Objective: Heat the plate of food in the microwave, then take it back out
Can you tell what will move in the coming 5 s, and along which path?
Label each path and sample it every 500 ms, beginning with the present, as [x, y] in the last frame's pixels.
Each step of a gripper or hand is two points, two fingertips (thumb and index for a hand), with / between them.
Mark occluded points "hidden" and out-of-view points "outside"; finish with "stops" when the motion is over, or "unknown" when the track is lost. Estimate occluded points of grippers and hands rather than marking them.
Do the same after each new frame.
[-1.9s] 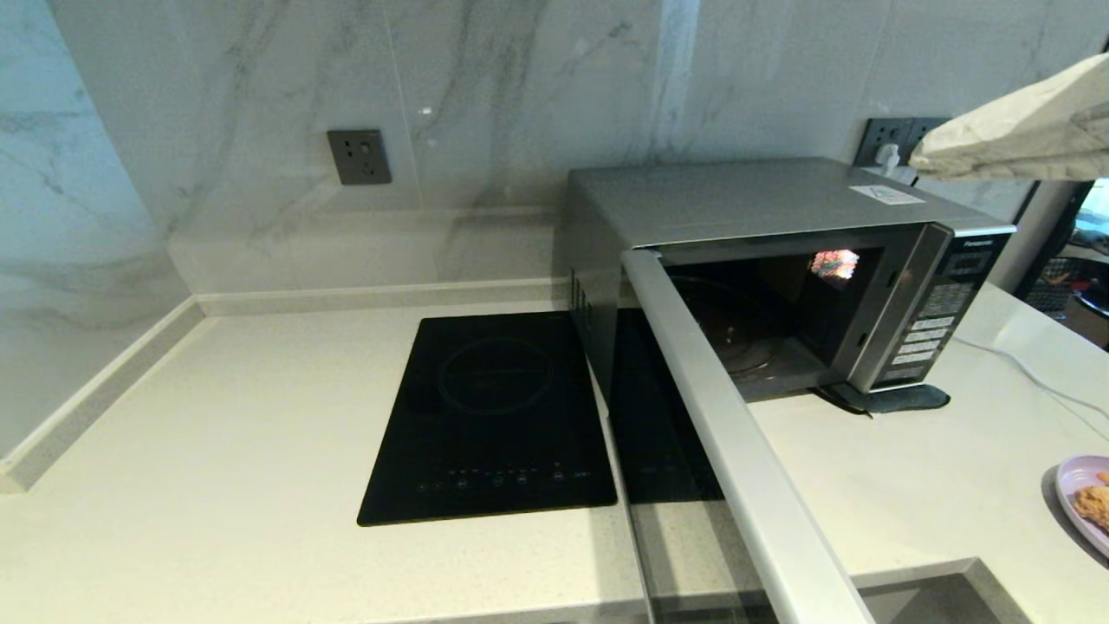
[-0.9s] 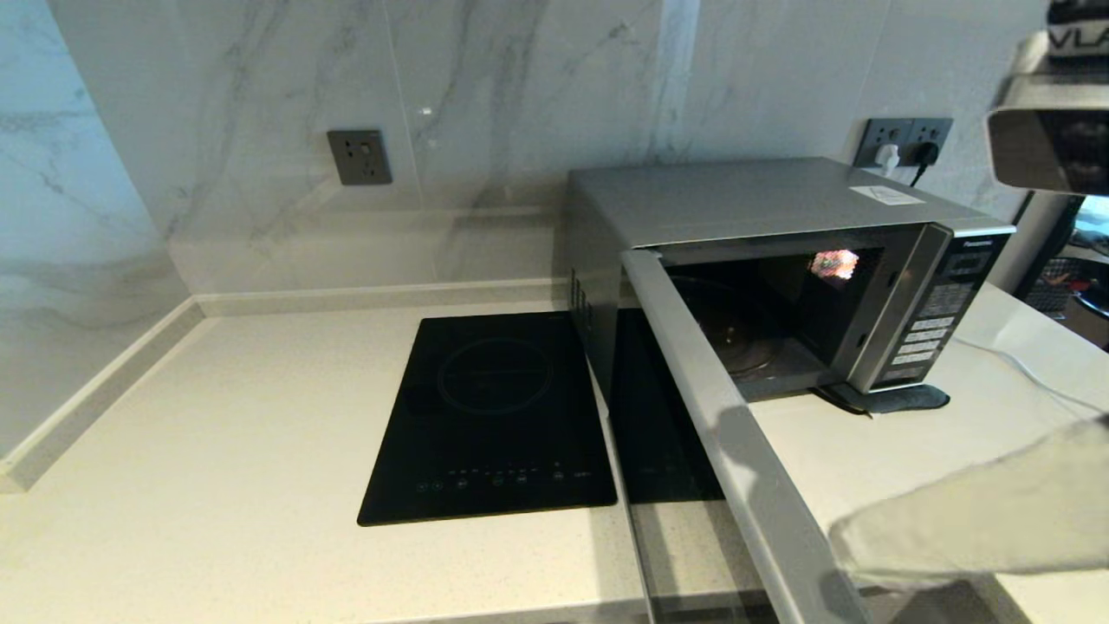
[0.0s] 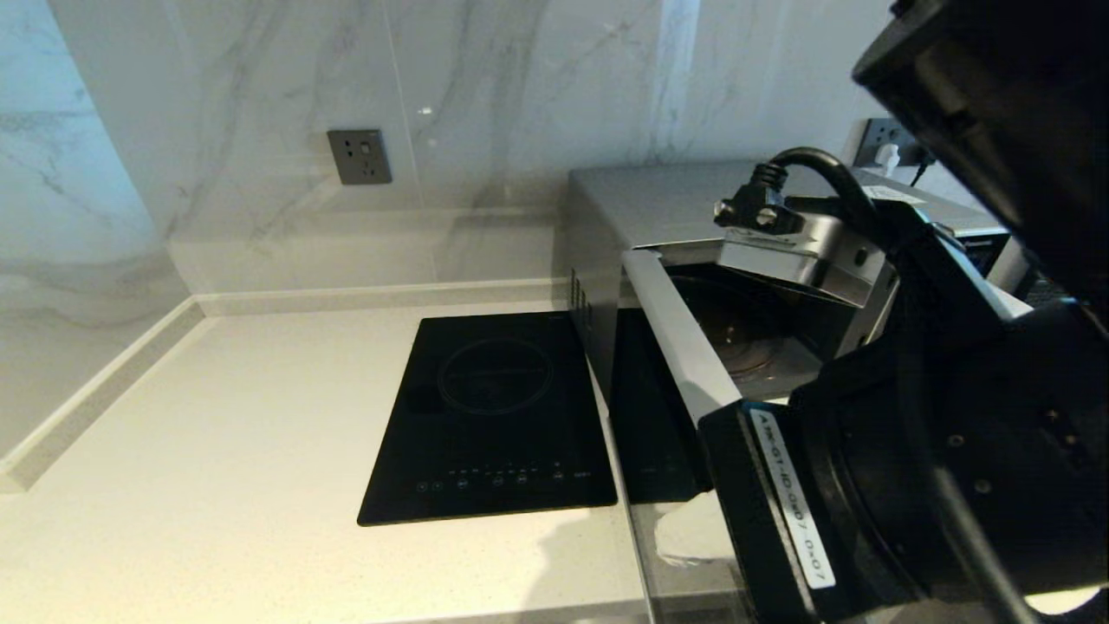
microwave door: [707, 478] [717, 480] [751, 479] [781, 471] [805, 458] [826, 441] [834, 409] [822, 373] [797, 348] [788, 339] [784, 335]
robot's right gripper: [673, 531]/[677, 530] [707, 510]/[711, 510] [771, 487]/[775, 487] [829, 462]/[832, 462] [865, 444]/[869, 444] [886, 399]/[889, 400] [893, 353]/[897, 354] [864, 313]/[866, 315] [845, 278]/[847, 279] [856, 262]/[858, 263] [860, 258]/[862, 259]

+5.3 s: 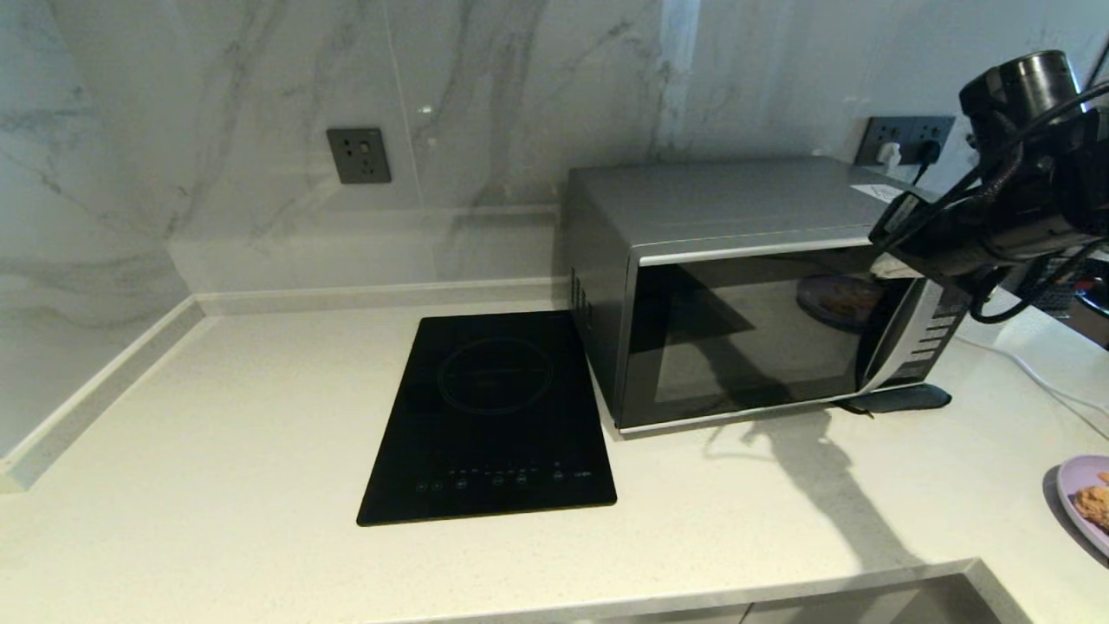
human hand: outside outside outside outside outside outside outside outside [1002, 291]/[991, 302] [1043, 314]/[1030, 332] [1068, 320]/[1058, 340]
robot's right gripper: [883, 267]/[885, 268] [991, 340]/[994, 341] outside outside outside outside outside outside outside stops

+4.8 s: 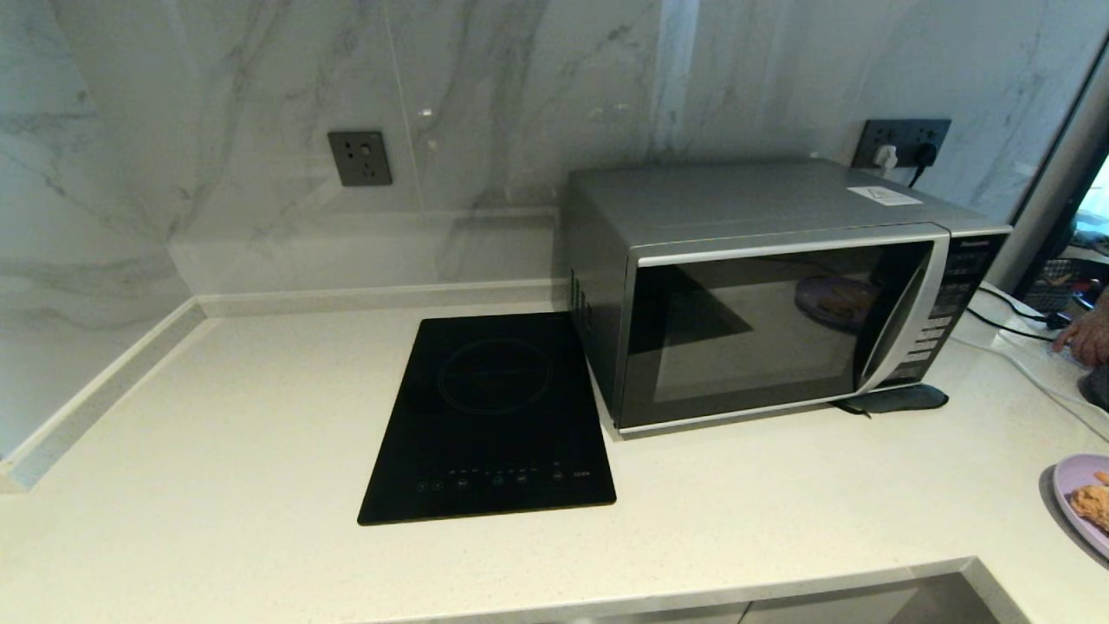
black power cord: [1017, 322] [1020, 315] [1057, 314] hidden hidden hidden hidden hidden hidden hidden hidden
human hand: [1067, 328]/[1054, 350] [1069, 310]/[1064, 328] outside outside outside outside outside outside outside outside outside

